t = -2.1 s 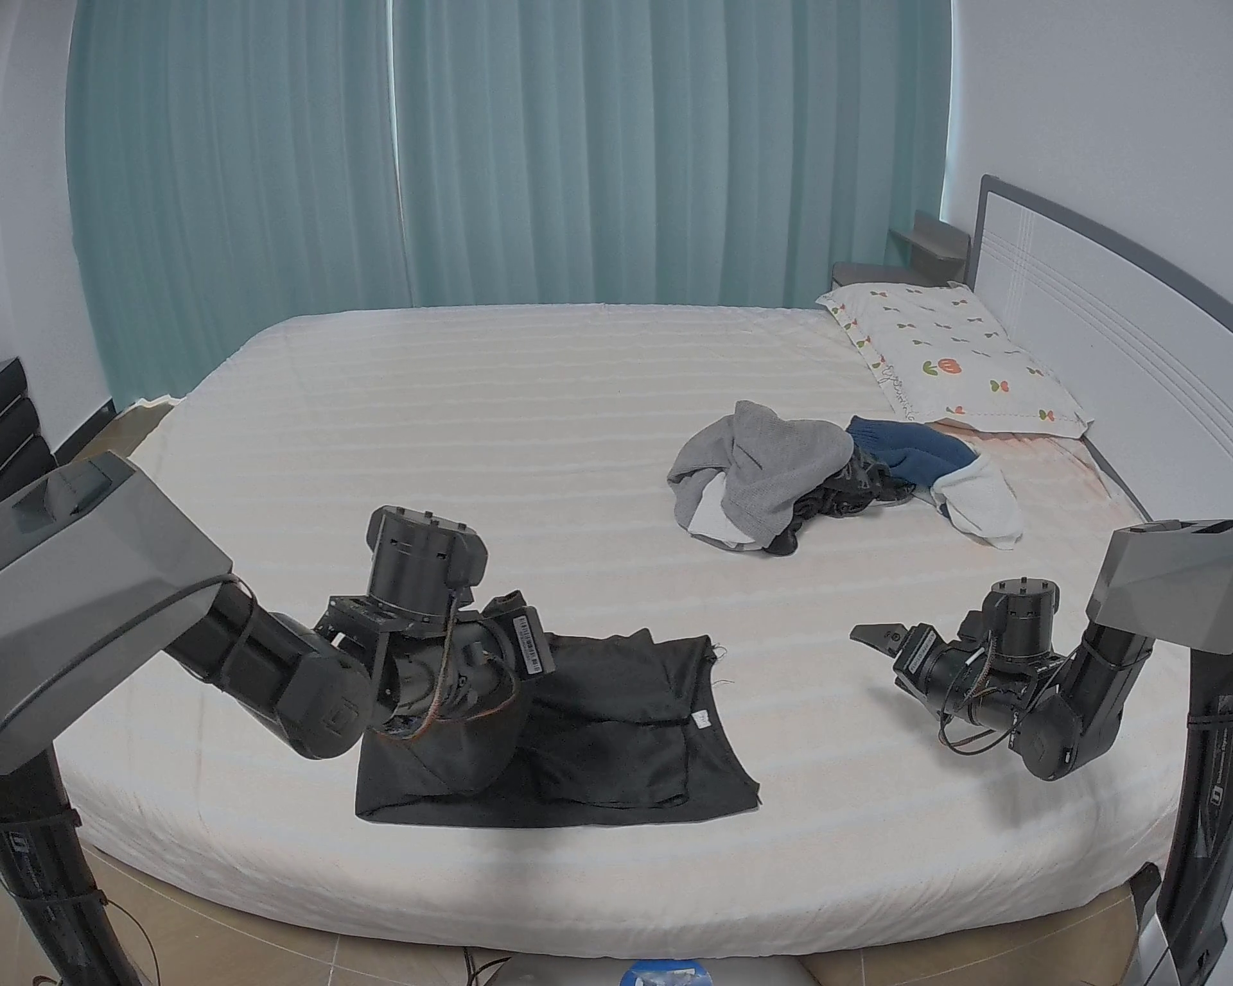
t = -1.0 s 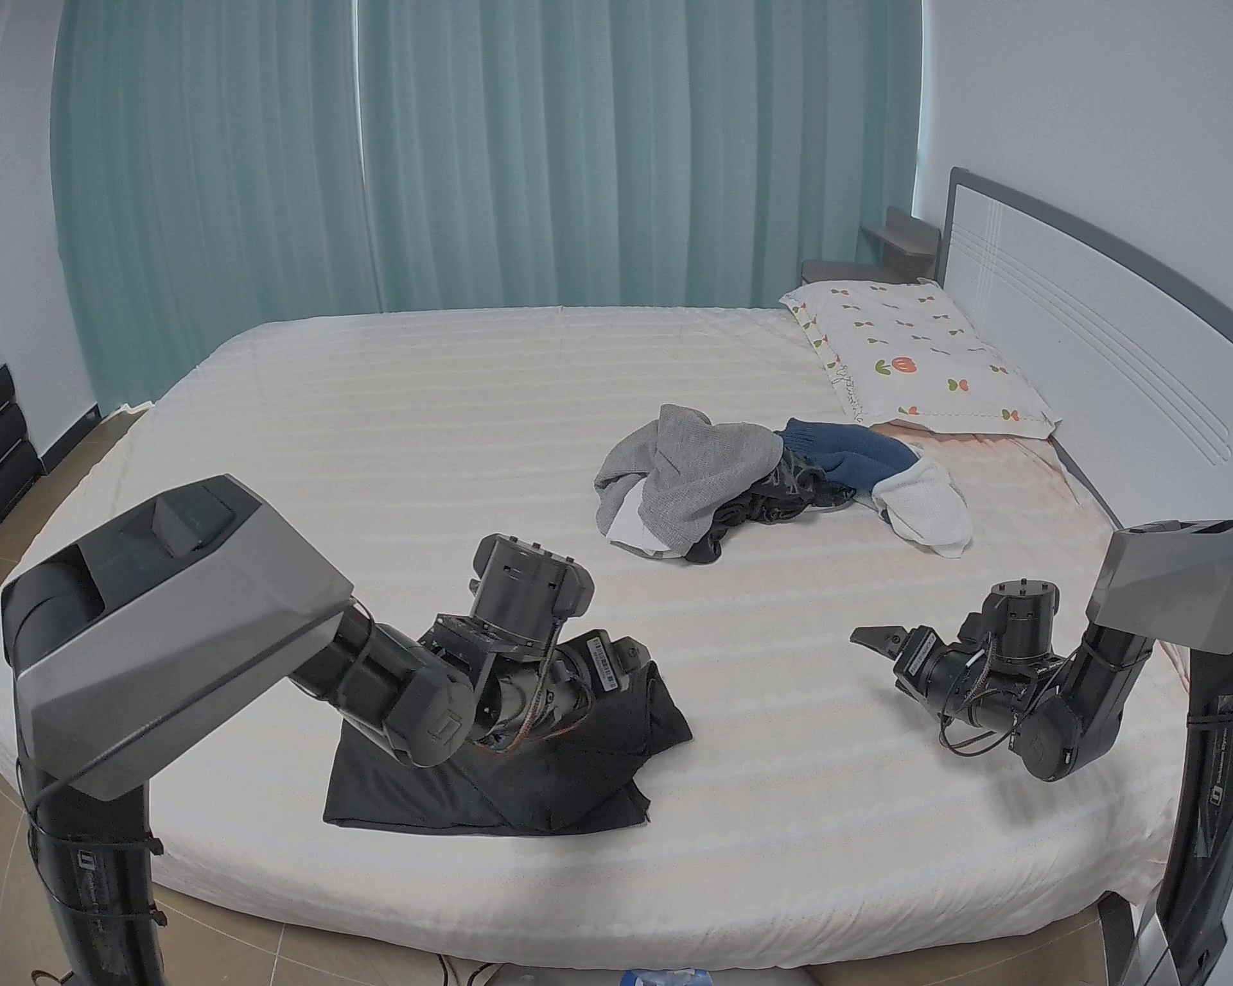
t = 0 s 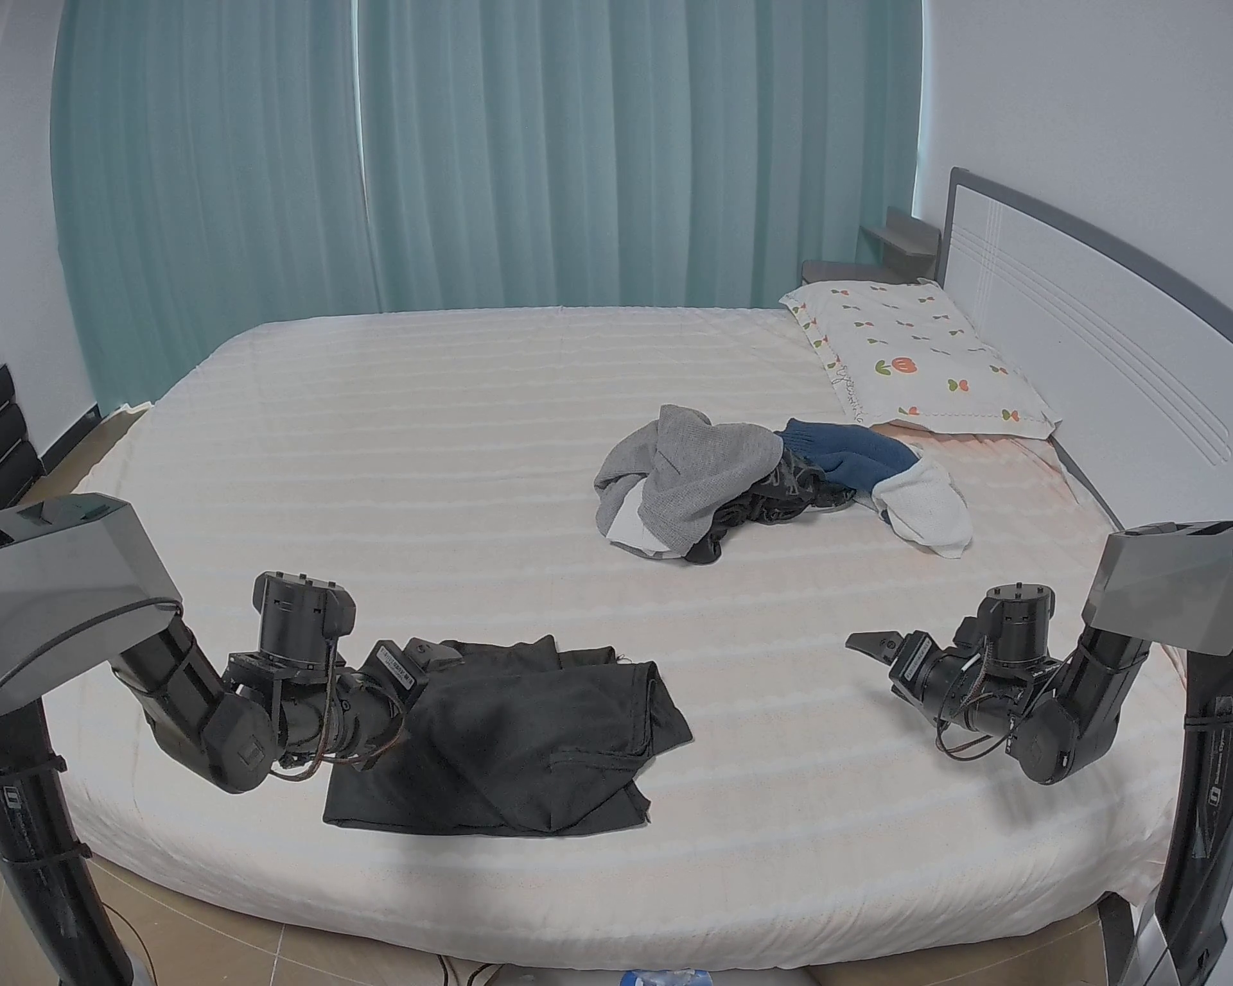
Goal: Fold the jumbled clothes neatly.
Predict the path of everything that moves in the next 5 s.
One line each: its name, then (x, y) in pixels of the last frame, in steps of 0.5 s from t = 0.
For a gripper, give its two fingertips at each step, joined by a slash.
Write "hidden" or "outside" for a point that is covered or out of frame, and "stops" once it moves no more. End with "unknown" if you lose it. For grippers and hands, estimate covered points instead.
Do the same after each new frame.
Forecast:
black trousers: (499, 739) (509, 721) (533, 708) (614, 712) (697, 716) (725, 723) (729, 724) (732, 724) (734, 743) stops
robot's left gripper: (406, 732)/(455, 660) (398, 732)/(440, 656) (382, 716)/(414, 637) (383, 719)/(415, 641) (384, 721)/(416, 643) (384, 725)/(420, 649) stops
robot's right gripper: (853, 632)/(896, 679) (849, 635)/(892, 681) (832, 640)/(880, 683) (797, 654)/(856, 687) (776, 680)/(852, 691) (820, 729)/(899, 726) (883, 759)/(961, 742) (865, 683)/(937, 693) (830, 616)/(887, 651) (829, 636)/(874, 663) (875, 637)/(877, 640)

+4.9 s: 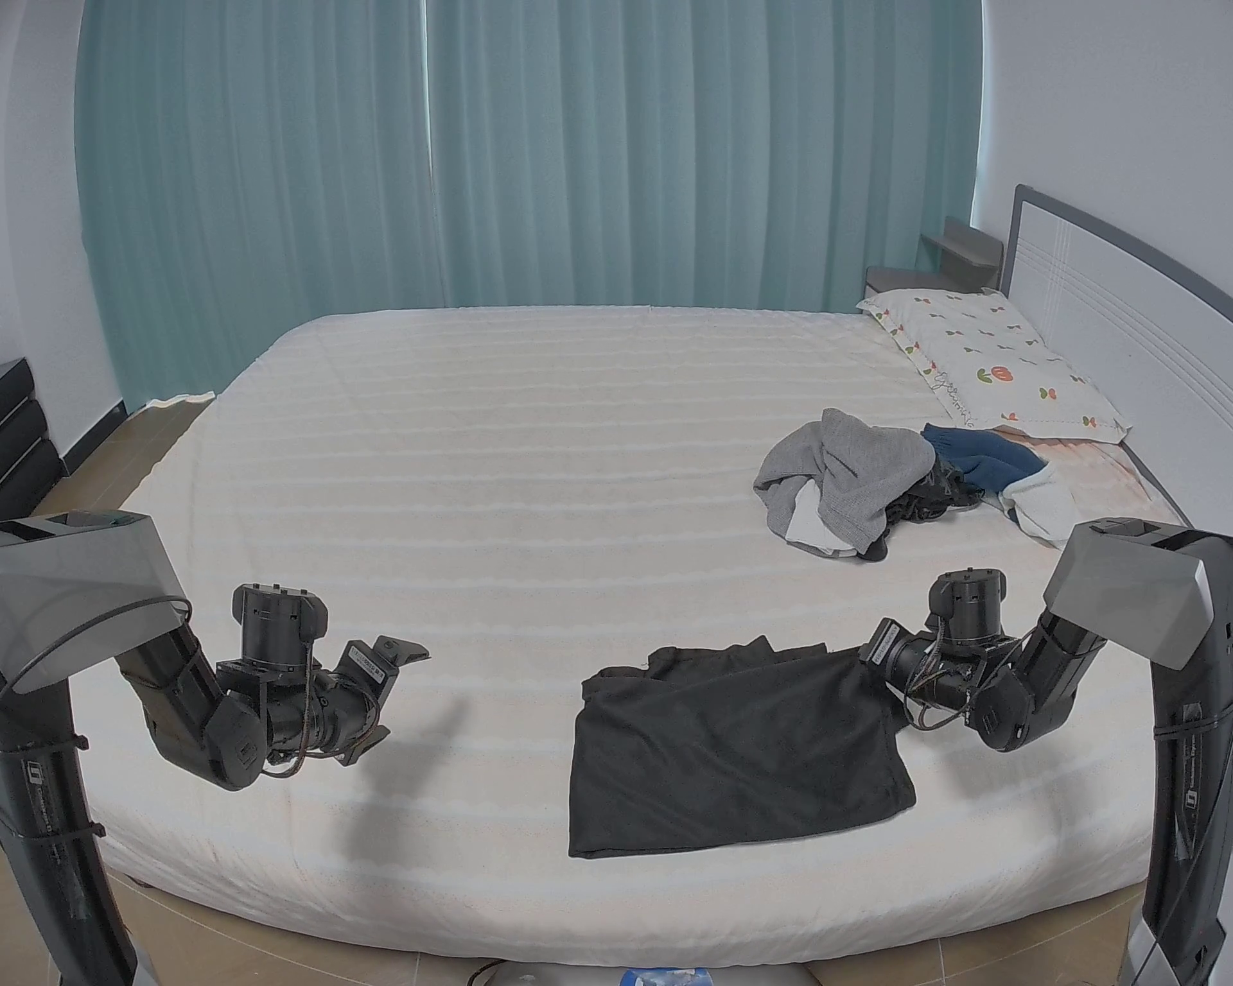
black trousers: (736, 747) (736, 745) (735, 735) (734, 724) (695, 721) (657, 718) (599, 727) (576, 730) stops
robot's left gripper: (387, 729)/(424, 656) (387, 729)/(425, 656) (387, 730)/(425, 656) (387, 730)/(425, 657) (388, 726)/(424, 651) (407, 720)/(446, 645) (425, 673)/(475, 612) (413, 667)/(471, 619) (428, 669)/(475, 634) (431, 657)/(434, 655) (425, 660)/(428, 657)
robot's right gripper: (867, 641)/(870, 643) (878, 634)/(881, 637) (854, 608)/(905, 653) (852, 610)/(902, 656) (850, 610)/(901, 656) (847, 614)/(898, 659) (835, 643)/(890, 686) (770, 694)/(831, 728) (728, 713)/(791, 741) (689, 744)/(757, 760) (734, 765)/(738, 765)

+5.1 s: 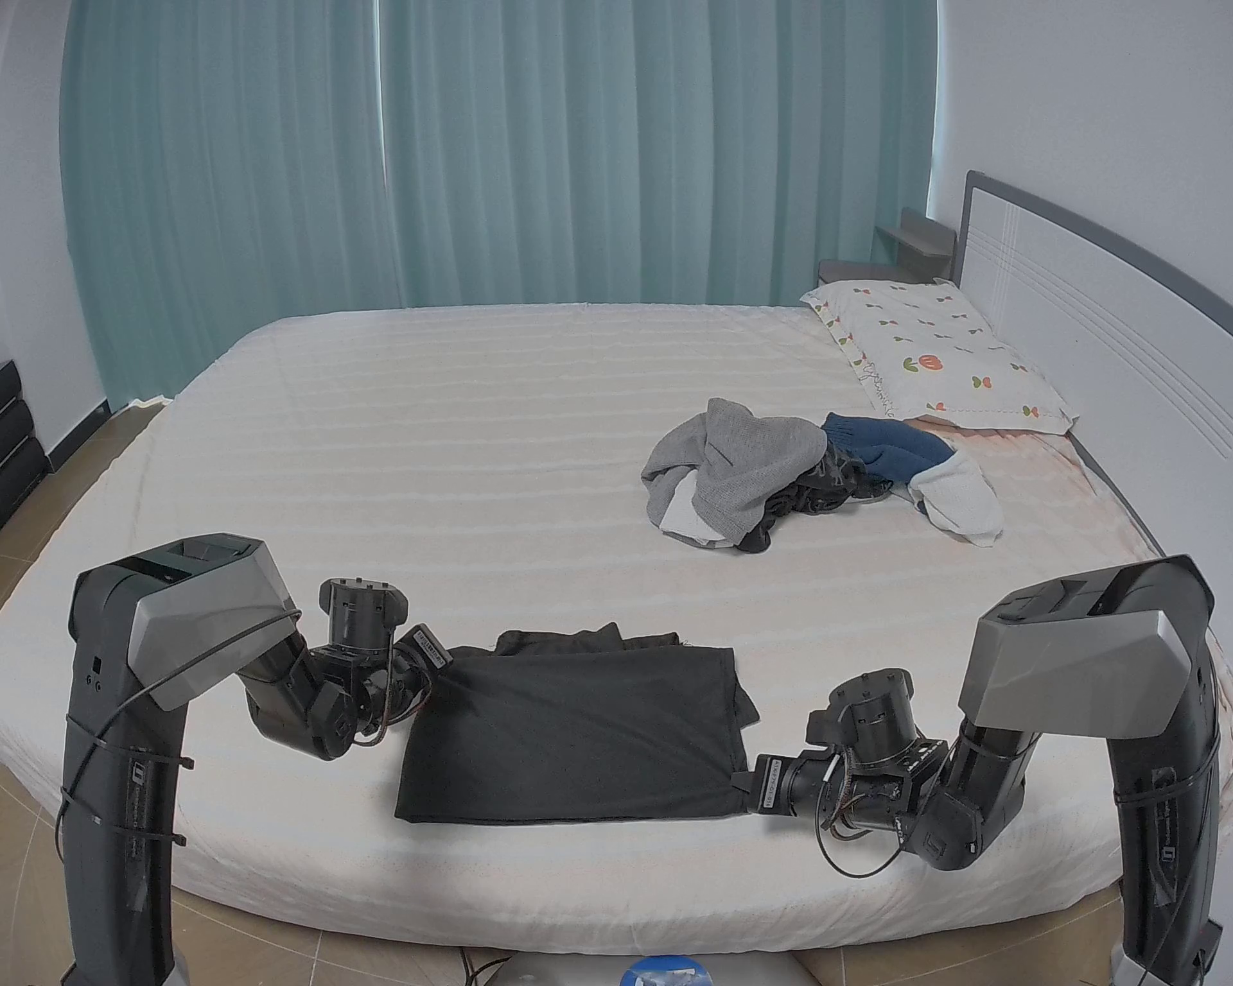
robot's left gripper: (425, 660)/(428, 658) (410, 677)/(443, 646) (399, 679)/(446, 622) (397, 678)/(442, 619) (397, 677)/(442, 618) (397, 677)/(442, 618) (405, 665)/(452, 608) (420, 672)/(474, 625) (432, 646)/(435, 644) stops
robot's right gripper: (737, 767)/(741, 768) (712, 742)/(778, 752) (710, 626)/(777, 651) (699, 625)/(758, 653) (715, 645)/(718, 647) (735, 622)/(739, 624) (735, 624)/(738, 626) (733, 629)/(736, 631) (733, 622)/(736, 624) stops

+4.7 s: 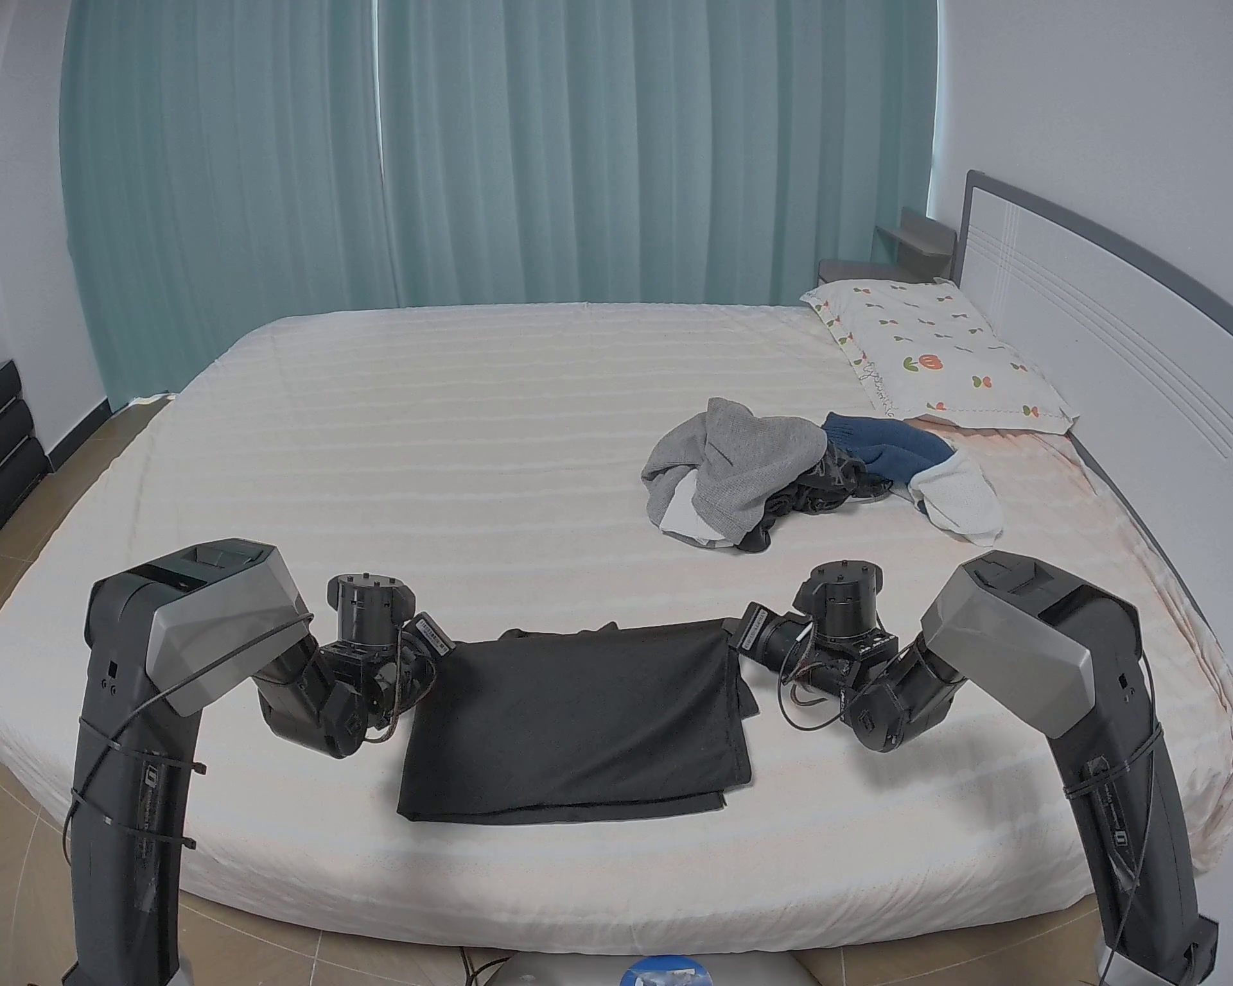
robot's left gripper: (424, 645)/(427, 643) (419, 650)/(432, 639) (399, 669)/(452, 619) (384, 666)/(429, 610) (379, 667)/(424, 610) (379, 667)/(424, 610) (380, 673)/(426, 615) (390, 707)/(447, 666) (407, 717)/(467, 683) (424, 720)/(470, 696) (437, 708)/(442, 705)
robot's right gripper: (733, 612)/(736, 614) (731, 615)/(734, 617) (708, 608)/(764, 639) (721, 704)/(785, 724) (707, 748)/(761, 757) (739, 762)/(743, 762) (713, 754)/(777, 760) (730, 702)/(794, 723) (727, 704)/(791, 724) (726, 706)/(790, 727) (731, 697)/(793, 720)

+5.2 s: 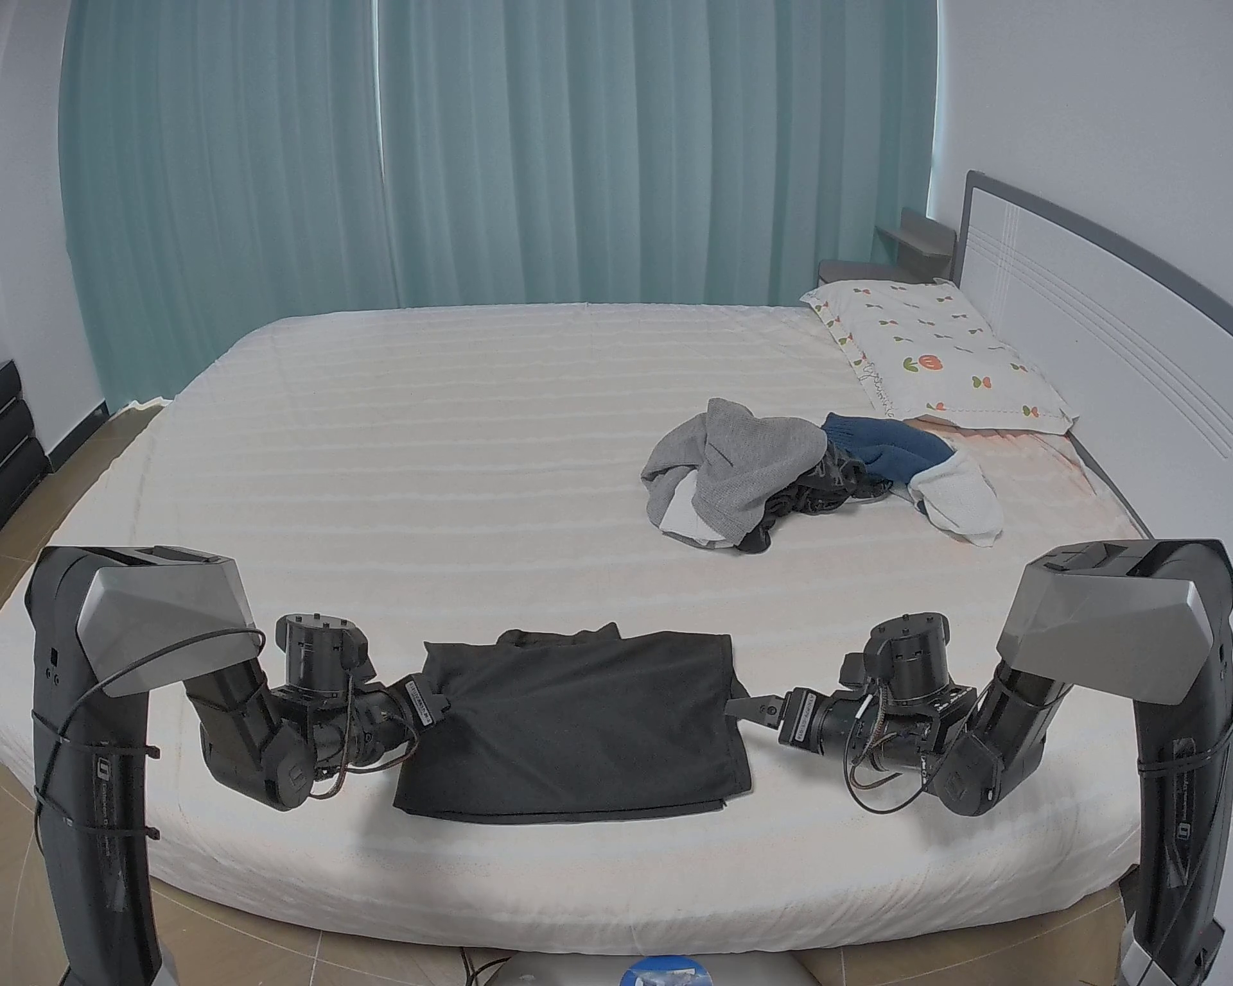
black trousers: (574, 726) (570, 724) (581, 731) (582, 736) (584, 739) (586, 743) (593, 751) stops
robot's left gripper: (438, 705)/(442, 702) (436, 705)/(441, 702) (436, 706)/(441, 703) (436, 706)/(441, 704) (436, 711)/(440, 708) (437, 717)/(441, 714) (442, 730)/(447, 727) (441, 739)/(458, 731) (410, 735)/(476, 705) (375, 694)/(446, 668) (312, 591)/(390, 557)
robot's right gripper: (732, 696)/(795, 719) (734, 692)/(796, 716) (735, 691)/(797, 715) (735, 692)/(797, 716) (735, 692)/(797, 716) (735, 693)/(797, 717) (734, 693)/(796, 717) (735, 692)/(797, 716) (734, 690)/(797, 712) (743, 655)/(813, 678) (825, 591)/(906, 608)

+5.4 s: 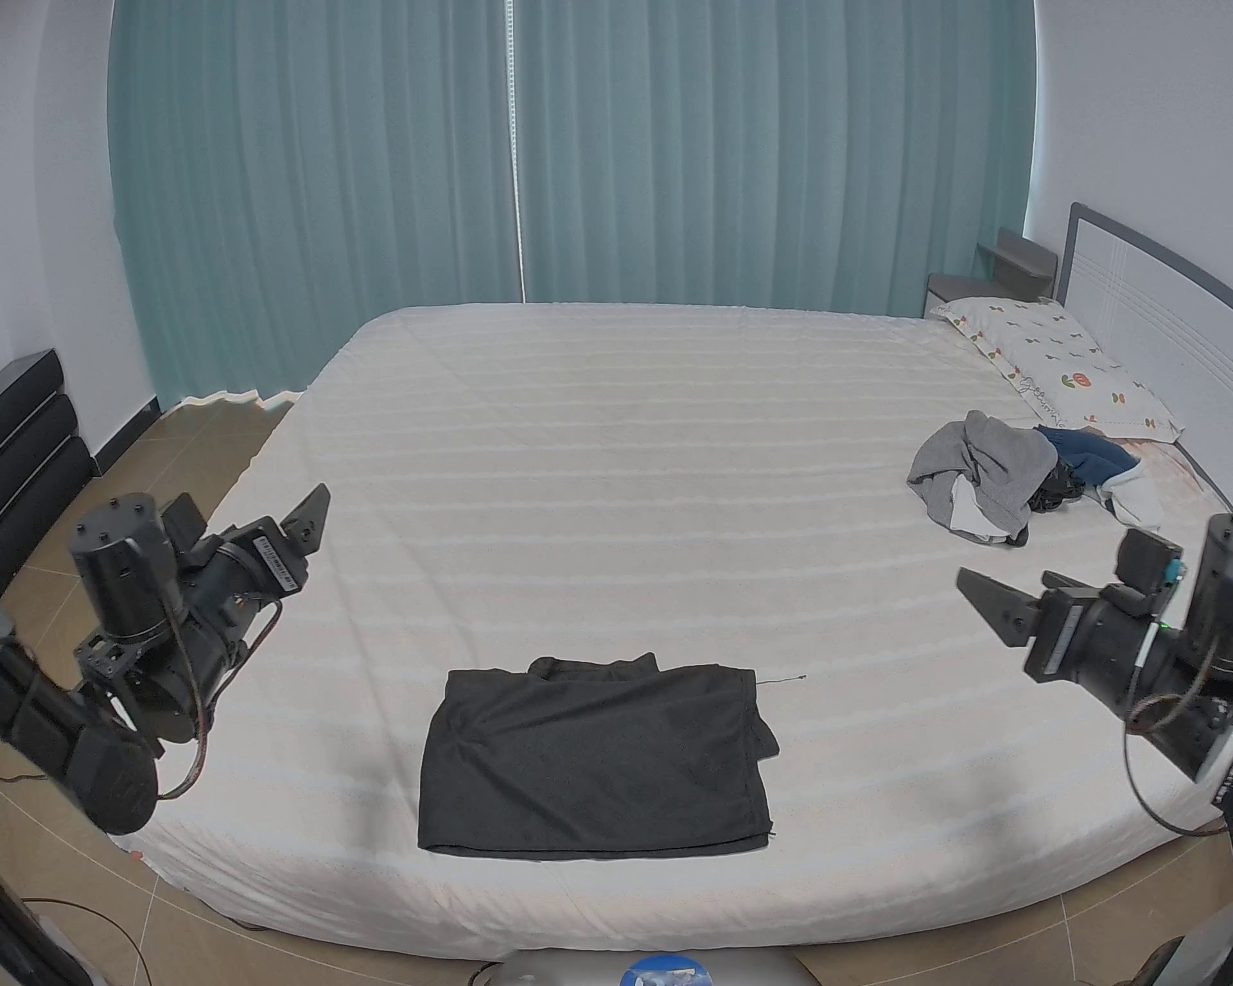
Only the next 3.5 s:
robot's left gripper: (236, 536)/(321, 497) (91, 580)/(173, 545) outside/(41, 699) outside/(46, 789) (21, 799)/(94, 825) (56, 817)/(138, 862) (63, 822)/(151, 873) (63, 822)/(151, 873)
robot's right gripper: (968, 563)/(1049, 571) (1166, 637)/(1224, 635) outside outside (1228, 764)/outside (1186, 800)/outside (1152, 835)/(1219, 789) (1156, 831)/(1222, 784)

